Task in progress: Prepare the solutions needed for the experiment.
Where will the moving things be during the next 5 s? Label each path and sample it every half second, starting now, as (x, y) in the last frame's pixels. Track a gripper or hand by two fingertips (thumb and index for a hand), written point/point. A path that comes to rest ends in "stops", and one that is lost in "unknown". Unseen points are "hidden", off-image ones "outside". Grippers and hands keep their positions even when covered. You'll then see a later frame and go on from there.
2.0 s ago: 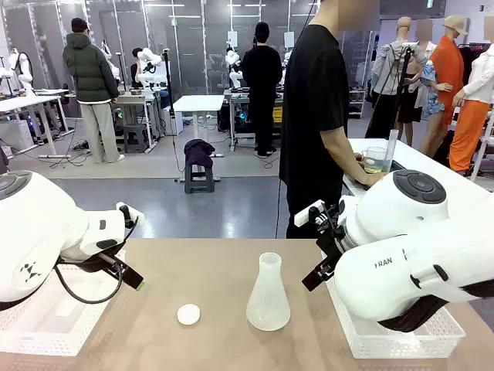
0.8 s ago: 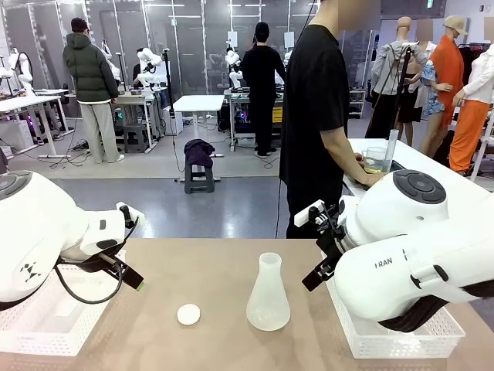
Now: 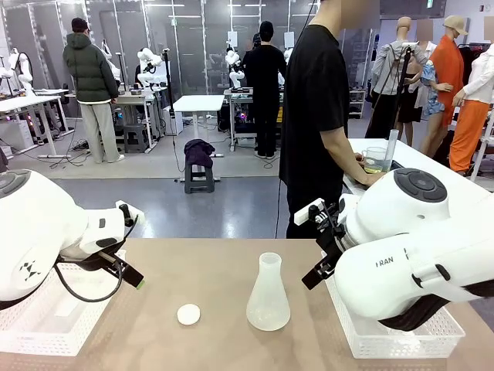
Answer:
plastic graduated cylinder: (390, 154) (390, 154) hidden hidden (372, 146) (321, 155) (252, 162) (216, 170) (214, 192) (205, 204) (196, 212)
clear measuring beaker with handle: (374, 160) (374, 160) (374, 160) (374, 160) (375, 159) (357, 158) (303, 171) (273, 186) (281, 216) (274, 225) (268, 230)
hand on the left: (384, 173)/(388, 177) (382, 173)/(387, 177) (380, 171)/(386, 175) (379, 162)/(384, 167) (372, 154)/(377, 159) (324, 163)/(327, 172) (256, 173)/(257, 183) (223, 182)/(219, 191) (222, 206)/(215, 220) (213, 218)/(207, 230) (204, 226)/(200, 238)
hand on the right: (360, 160)/(365, 163) (360, 158)/(364, 162) (360, 157)/(365, 160) (361, 152)/(367, 153) (363, 147)/(371, 147) (350, 146)/(359, 149) (302, 154)/(312, 157) (277, 168)/(288, 174) (284, 196)/(296, 202) (277, 202)/(290, 209) (271, 206)/(285, 213)
robot's left gripper: (139, 285)/(114, 269) (132, 249)/(104, 238) (114, 220)/(96, 229) (84, 188)/(90, 218) (84, 192)/(95, 226) stops
robot's right gripper: (334, 264)/(308, 283) (338, 236)/(308, 250) (336, 221)/(315, 201) (337, 216)/(331, 174) (337, 225)/(328, 184) (341, 227)/(332, 186) (384, 224)/(360, 215) (376, 223)/(362, 238) (377, 222)/(364, 237) (372, 224)/(374, 246) (373, 228)/(383, 252)

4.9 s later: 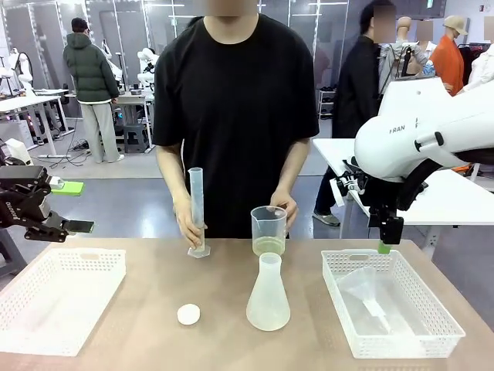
translucent plastic funnel: (363, 292) (363, 292) (363, 292) (363, 292) (363, 292) (363, 292) (363, 292) (363, 293) (363, 292) (365, 275) (367, 247)
plastic graduated cylinder: (198, 213) (191, 212) (191, 212) (197, 214) (207, 215) (211, 215) (211, 214) (213, 213) stops
clear measuring beaker with handle: (269, 231) (268, 227) (264, 225) (266, 226) (269, 226) (272, 227) (273, 226) (274, 224) stops
hand on the left: (205, 226)/(201, 239) (200, 225)/(196, 236) (198, 223)/(195, 235) (205, 226)/(203, 238) (215, 226)/(213, 238) (218, 227)/(215, 239) (220, 227)/(216, 238) (221, 226)/(218, 236) (222, 224)/(219, 235) stops
hand on the right: (272, 207)/(286, 213) (269, 203)/(283, 209) (264, 200)/(278, 206) (266, 202)/(280, 207) (272, 202)/(286, 207) (276, 202)/(289, 209) (276, 202)/(290, 208) (277, 200)/(291, 207) stops
robot's right gripper: (373, 228)/(383, 252) (374, 227)/(384, 251) (362, 239)/(374, 261) (354, 259)/(368, 277) (356, 270)/(371, 286) (354, 272)/(371, 283) (362, 280)/(374, 286) (365, 283)/(369, 285) (367, 284)/(368, 284) (365, 273)/(365, 273) (371, 242)/(371, 242)

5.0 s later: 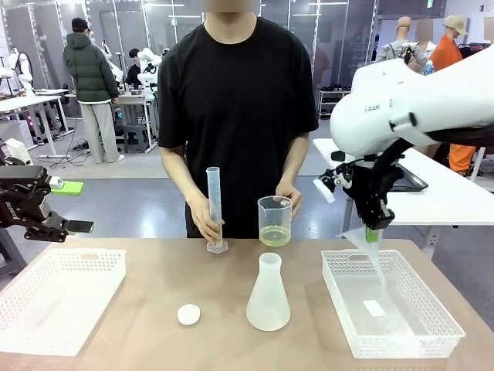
translucent plastic funnel: (367, 247) (361, 203) (364, 194) (363, 193) (337, 197) (284, 208) (260, 212) (260, 212) (266, 211) (270, 217) (270, 223)
robot's right gripper: (371, 242)/(371, 242) (370, 203)/(371, 205) (373, 197)/(373, 199) (371, 196)/(372, 198) (361, 198)/(362, 199) (282, 218)/(283, 220) (272, 216)/(273, 218) (272, 217)/(273, 219) (278, 216)/(279, 218) (281, 223)/(282, 224) (279, 228)/(279, 230)

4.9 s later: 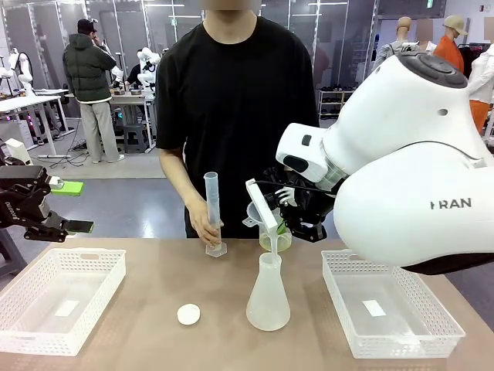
translucent plastic funnel: (270, 222) (267, 228) (267, 233) (267, 238) (268, 241) (267, 247) stops
clear measuring beaker with handle: (276, 226) (276, 226) (276, 226) (276, 226) (276, 226) hidden (277, 226) (277, 226) (278, 225) (282, 220) (291, 210)
hand on the left: (222, 224)/(219, 237) (222, 225)/(218, 237) (223, 225)/(219, 237) (223, 225)/(219, 237) (223, 224)/(220, 237) (223, 224)/(220, 236) (222, 223)/(219, 236) (222, 224)/(218, 236) (221, 225)/(217, 237) (217, 221)/(213, 235) (207, 212)/(204, 231)
hand on the right: (278, 202)/(292, 209) (278, 202)/(292, 209) (278, 202)/(292, 209) (278, 202)/(292, 209) (278, 202)/(292, 209) (279, 202)/(292, 208) (279, 201)/(293, 207) (279, 201)/(293, 207) (280, 200)/(294, 206) (284, 195)/(298, 200) (293, 185)/(304, 189)
robot's right gripper: (280, 227)/(281, 229) (276, 233)/(277, 235) (271, 238)/(271, 240) (275, 244)/(276, 245) (277, 247)/(278, 249) (271, 245)/(275, 258) (271, 238)/(279, 262) (271, 237)/(279, 262) (271, 238)/(279, 262) (270, 215)/(277, 241) (319, 169)/(328, 197)

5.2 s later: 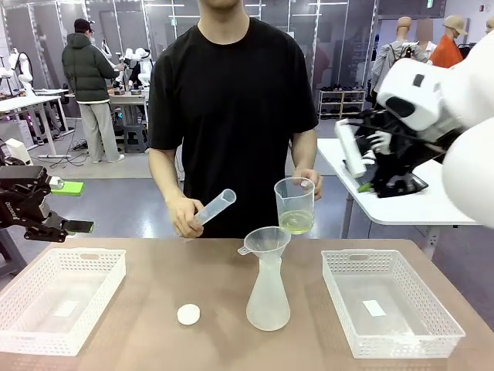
plastic graduated cylinder: (208, 214) (212, 216) (208, 219) (208, 216) (209, 214) (210, 213) (212, 212) (214, 211) (211, 206) (211, 200) (211, 206)
hand on the left: (203, 209)/(201, 229) (207, 210)/(198, 227) (205, 210)/(194, 226) (205, 207)/(193, 223) (206, 205)/(193, 220) (207, 203)/(194, 218) (208, 202)/(194, 216) (208, 200)/(194, 215) (210, 196)/(194, 209) (211, 189)/(194, 201) (208, 195)/(193, 209)
hand on the right: (296, 181)/(307, 184) (295, 177)/(306, 180) (291, 181)/(303, 184) (288, 182)/(303, 184) (283, 179)/(299, 180) (283, 179)/(299, 179) (279, 180)/(294, 179) (276, 181)/(289, 179) (269, 185)/(282, 182) (265, 188)/(274, 185) (276, 179)/(289, 177)
robot's right gripper: (350, 161)/(359, 188) (361, 159)/(370, 187) (368, 183)/(377, 209) (412, 227)/(408, 245) (398, 243)/(383, 243) (399, 243)/(384, 243) (358, 238)/(350, 220) (359, 224)/(360, 200) stops

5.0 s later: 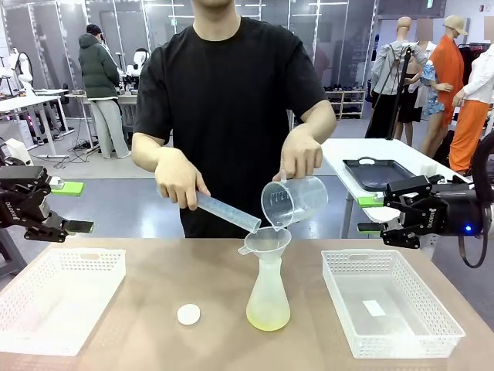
plastic graduated cylinder: (211, 206) (209, 208) (200, 206) (190, 206) (195, 209) (260, 190) (335, 223) (349, 247) stops
clear measuring beaker with handle: (295, 201) (293, 205) (293, 223) (286, 212) (291, 211) (353, 213) (385, 252) (384, 270) stops
hand on the left: (208, 195)/(193, 209) (205, 204)/(206, 226) (208, 216)/(205, 230) (199, 215)/(194, 230) (204, 216)/(201, 230) (266, 196)/(270, 210) (341, 225)/(337, 239) (351, 254)/(348, 267) (321, 227)/(317, 237) (194, 222)/(187, 230) (181, 237)/(174, 245)
hand on the right: (276, 179)/(289, 177) (303, 175)/(311, 183) (293, 196)/(302, 199) (287, 188)/(297, 191) (293, 187)/(303, 190) (344, 190)/(356, 192) (384, 224)/(397, 227) (387, 240)/(400, 244) (385, 224)/(395, 226) (294, 231)/(301, 237) (286, 230)/(294, 237)
robot's right gripper: (358, 226)/(359, 202) (358, 226)/(359, 202) (358, 226)/(359, 202) (358, 226)/(359, 202) (347, 219)/(346, 197) (318, 222)/(309, 210) (301, 220)/(287, 220) (305, 220)/(292, 218) (304, 207)/(292, 212) (291, 210)/(278, 218) (291, 210)/(278, 218)

